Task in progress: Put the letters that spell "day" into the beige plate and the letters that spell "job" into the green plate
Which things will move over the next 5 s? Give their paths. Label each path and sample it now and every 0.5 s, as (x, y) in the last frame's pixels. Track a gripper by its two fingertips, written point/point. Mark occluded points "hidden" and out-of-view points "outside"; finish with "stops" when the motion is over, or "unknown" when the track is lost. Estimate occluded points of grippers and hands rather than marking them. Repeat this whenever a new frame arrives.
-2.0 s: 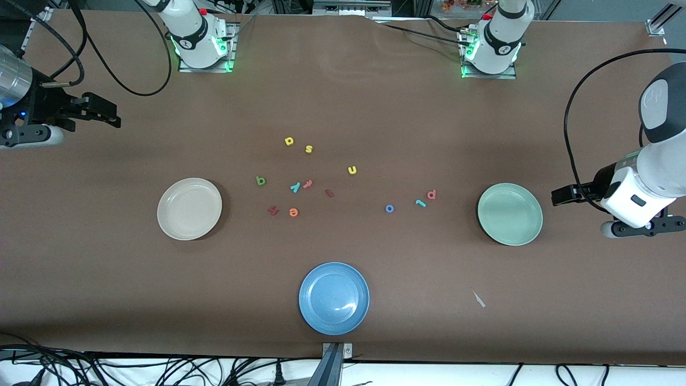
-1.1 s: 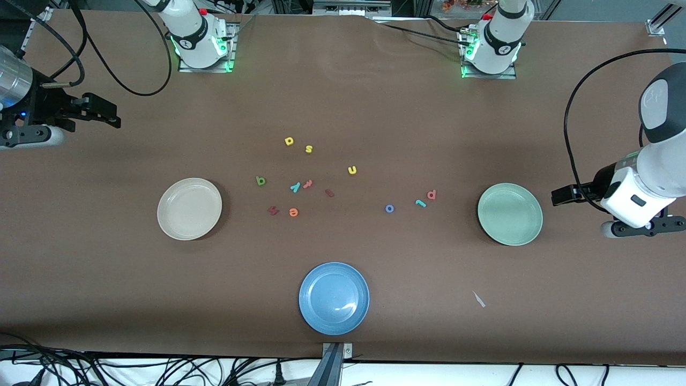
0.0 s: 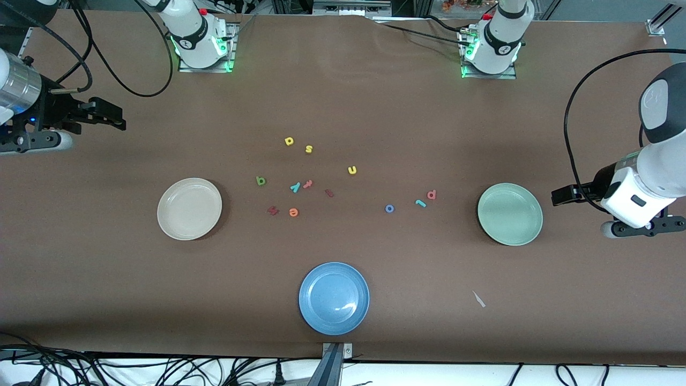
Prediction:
robot's left gripper: (555, 200)/(595, 195) (555, 200)/(594, 195) (555, 200)/(594, 195) (554, 200)/(594, 195) (554, 200)/(594, 195) (553, 200)/(593, 195) (555, 200)/(594, 195) (556, 200)/(595, 196) (557, 201)/(596, 195) (539, 200)/(576, 195) (466, 214)/(497, 204)
robot's right gripper: (83, 130)/(123, 127) (85, 132)/(125, 128) (88, 135)/(128, 132) (89, 137)/(129, 133) (89, 137)/(129, 133) (89, 137)/(129, 133) (90, 137)/(129, 133) (90, 139)/(129, 135) (103, 143)/(142, 140) (169, 143)/(206, 140) (234, 139)/(268, 131)

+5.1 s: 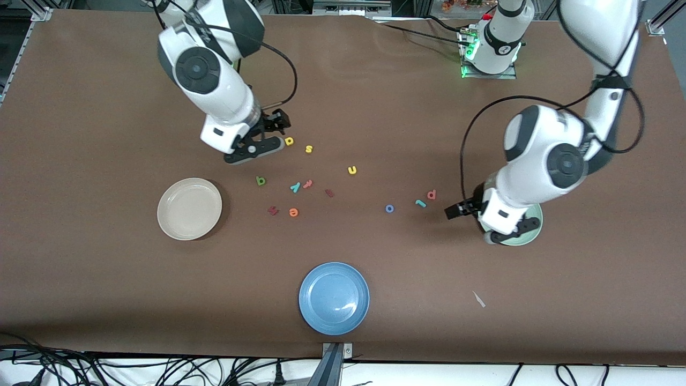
robot's left gripper: (452, 214)/(481, 204) (423, 206)/(446, 198) (424, 202)/(446, 195) (424, 202)/(444, 197) (426, 201)/(443, 197) (427, 200)/(444, 196) (424, 197)/(441, 194) (423, 196)/(440, 193) (426, 195)/(437, 193) (431, 198)/(438, 197) (467, 205)/(475, 204)
robot's right gripper: (248, 142)/(280, 132) (270, 153)/(298, 140) (273, 148)/(298, 134) (281, 149)/(304, 135) (278, 153)/(301, 140) (276, 151)/(298, 138) (278, 148)/(300, 135) (281, 147)/(299, 135) (284, 146)/(297, 137) (285, 145)/(294, 139) (282, 148)/(289, 143)

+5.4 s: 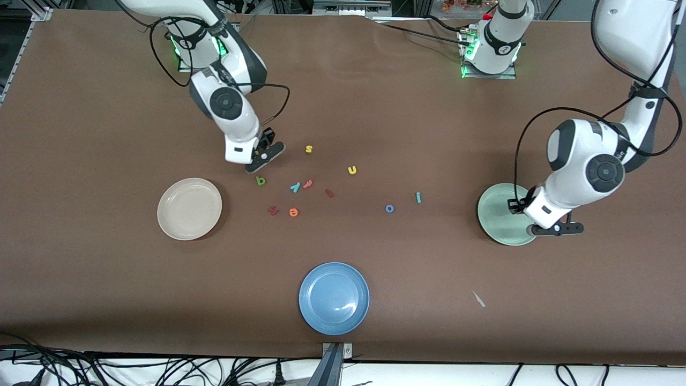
yellow letter d: hidden (202, 177) hidden hidden hidden (195, 190) stops
robot's left gripper: (514, 208)/(522, 208) (520, 208)/(533, 207) (487, 215)/(515, 210) (424, 199)/(445, 190) (411, 198)/(429, 190) (413, 195)/(424, 190) (419, 194)/(421, 194) (468, 202)/(470, 201) (512, 201)/(514, 201) (504, 204)/(520, 202) (465, 213)/(492, 201)
robot's right gripper: (256, 157)/(264, 151) (204, 180)/(211, 174) (176, 195)/(185, 184) (185, 195)/(199, 180) (219, 191)/(235, 179) (244, 195)/(262, 184) (254, 190)/(272, 179) (254, 186)/(270, 176) (252, 185)/(269, 175) (256, 183)/(268, 175) (259, 181)/(266, 176)

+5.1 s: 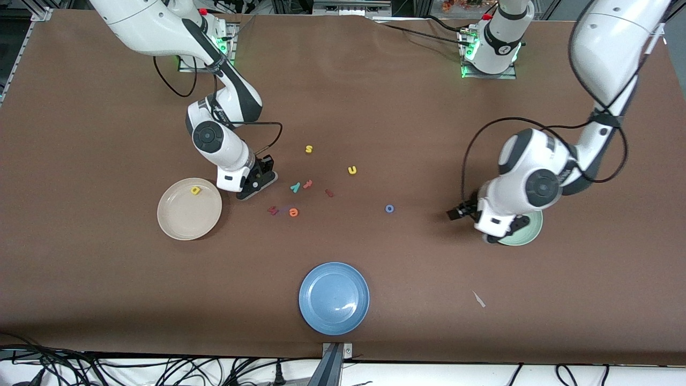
robot's left gripper: (451, 211)/(476, 198) (412, 220)/(429, 197) (385, 219)/(398, 198) (386, 215)/(395, 200) (386, 212)/(393, 202) (398, 215)/(402, 209) (460, 208)/(466, 203) (493, 208)/(500, 205) (490, 211)/(500, 207) (501, 224)/(527, 213) (526, 223)/(559, 212)
robot's right gripper: (259, 181)/(266, 177) (241, 185)/(248, 181) (195, 199)/(201, 193) (193, 203)/(207, 190) (240, 193)/(257, 183) (265, 188)/(284, 185) (280, 184)/(297, 189) (294, 181)/(311, 186) (288, 182)/(305, 187) stops

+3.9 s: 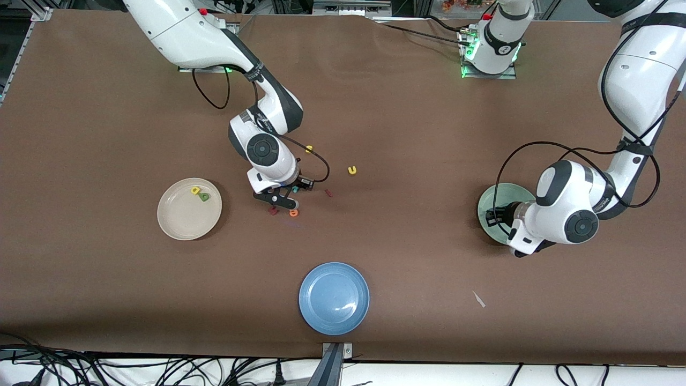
teal letter y: (295, 187) (295, 187) (295, 187) (295, 187) hidden hidden hidden hidden (184, 211) (189, 213) (190, 213)
robot's left gripper: (491, 210)/(498, 207) (493, 219)/(516, 209) (523, 226)/(554, 214) (541, 212)/(579, 205) (540, 203)/(580, 201) (534, 203)/(575, 203) (531, 203)/(572, 203) (522, 203)/(563, 204) (525, 210)/(565, 210) (531, 212)/(573, 213) (531, 204)/(573, 206)
robot's right gripper: (288, 182)/(305, 187) (285, 183)/(301, 187) (285, 183)/(301, 187) (289, 184)/(299, 187) (290, 186)/(294, 187) (264, 188)/(268, 188) (216, 197)/(220, 196) (180, 204)/(184, 203) (172, 206)/(186, 202) (158, 211)/(188, 204) (141, 207)/(173, 201)

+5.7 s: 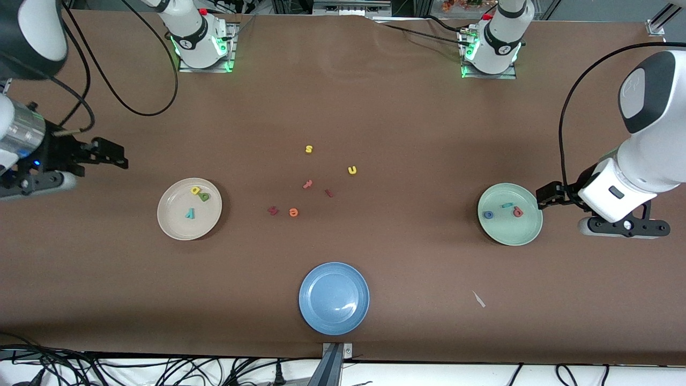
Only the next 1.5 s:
robot's left gripper: (541, 204)/(583, 206) (550, 200)/(592, 200) (558, 195)/(599, 194) (557, 194)/(599, 193)
robot's right gripper: (86, 172)/(126, 165) (61, 135)/(101, 130) (71, 138)/(110, 134) (62, 138)/(103, 134)

